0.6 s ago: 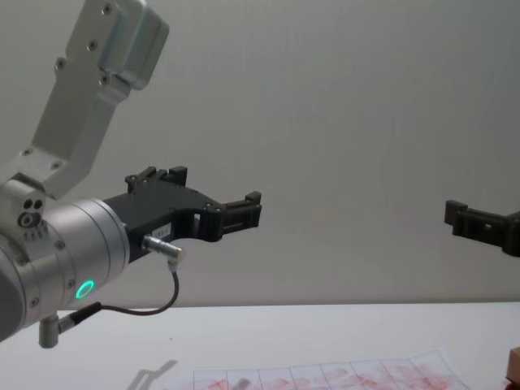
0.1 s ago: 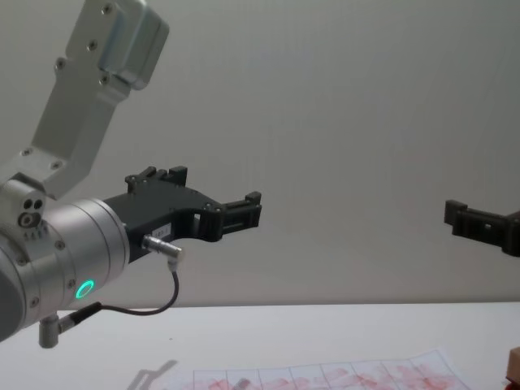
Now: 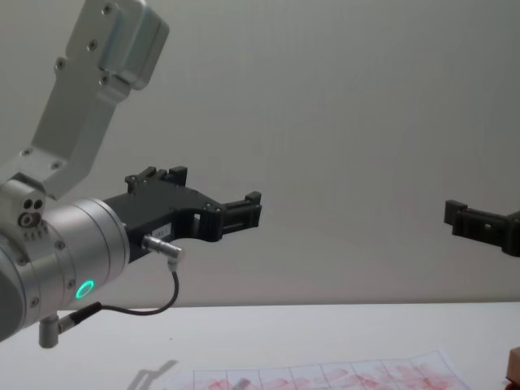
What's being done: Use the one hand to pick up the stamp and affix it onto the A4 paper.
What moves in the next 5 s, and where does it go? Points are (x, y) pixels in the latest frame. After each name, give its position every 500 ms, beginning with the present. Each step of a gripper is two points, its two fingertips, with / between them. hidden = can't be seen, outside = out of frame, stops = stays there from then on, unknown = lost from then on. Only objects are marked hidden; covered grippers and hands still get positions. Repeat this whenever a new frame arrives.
wooden stamp: (518, 370) (518, 370) (518, 370) (518, 370) (518, 370) (518, 370) (518, 370) (518, 370) (518, 363) (486, 338) (420, 301)
right gripper: (451, 211)/(518, 189) outside outside outside outside (515, 361)/(518, 338) (498, 363)/(518, 340) (501, 361)/(518, 345) (501, 353)/(518, 345) (465, 327)/(485, 319) (398, 289)/(417, 281)

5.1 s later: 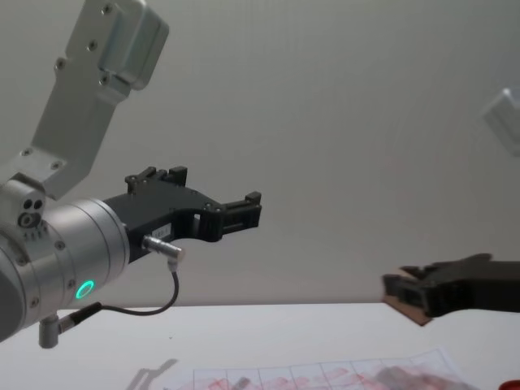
wooden stamp: (411, 297) (364, 347) (352, 368) (349, 381) (361, 376) (409, 354) (462, 341) (489, 348) (515, 354) (518, 362) (518, 371)
right gripper: (389, 284)/(408, 275) (342, 334)/(359, 324) (331, 356)/(347, 345) (328, 371)/(344, 358) (340, 366)/(355, 352) (388, 344)/(405, 331) (444, 329)/(459, 319) (477, 337)/(487, 327) (509, 344)/(514, 335) (507, 351)/(518, 341) (491, 359)/(518, 343)

